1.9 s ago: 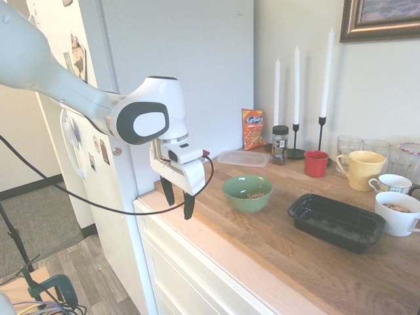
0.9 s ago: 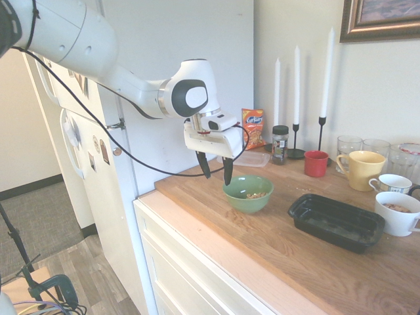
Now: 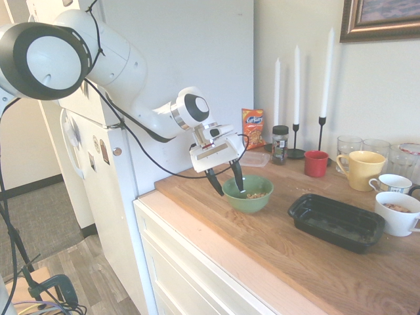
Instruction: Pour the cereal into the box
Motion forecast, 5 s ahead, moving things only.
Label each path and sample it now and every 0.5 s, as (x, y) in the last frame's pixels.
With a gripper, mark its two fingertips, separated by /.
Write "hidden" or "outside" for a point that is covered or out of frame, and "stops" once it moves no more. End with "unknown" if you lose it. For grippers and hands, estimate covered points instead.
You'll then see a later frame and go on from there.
green bowl: (247, 194) (247, 194) (247, 194) (248, 196) (249, 196) (263, 174) (287, 164) (303, 170) (306, 175) (310, 178) (315, 179)
cereal pieces: (255, 197) (255, 197) (255, 197) (255, 200) (255, 200) (267, 180) (286, 173) (298, 178) (302, 184) (310, 193) (321, 208)
gripper: (242, 187)/(224, 193) (243, 193)/(227, 198) (238, 197)/(229, 200) (235, 202)/(234, 202) (235, 198)/(234, 198) (247, 175)/(246, 175) (270, 159)/(269, 159) (283, 161)/(281, 160) (286, 155)/(285, 154) (292, 159)/(292, 158) (302, 159)/(302, 157)

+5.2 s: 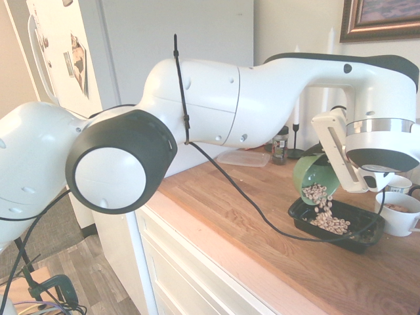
green bowl: (316, 179) (316, 178) (315, 177) (309, 170) (295, 153) (279, 159) (262, 171) (249, 180) (242, 184) (238, 185) (237, 186)
gripper: (304, 158)/(303, 157) (306, 155)/(305, 154) (307, 157)/(306, 156) (304, 157)/(303, 155) (279, 141)/(278, 140) (264, 159)/(263, 159) (247, 177)/(246, 177) (234, 185)/(233, 185) (229, 189)/(228, 189) (225, 189)/(224, 189) (227, 187)/(220, 188)

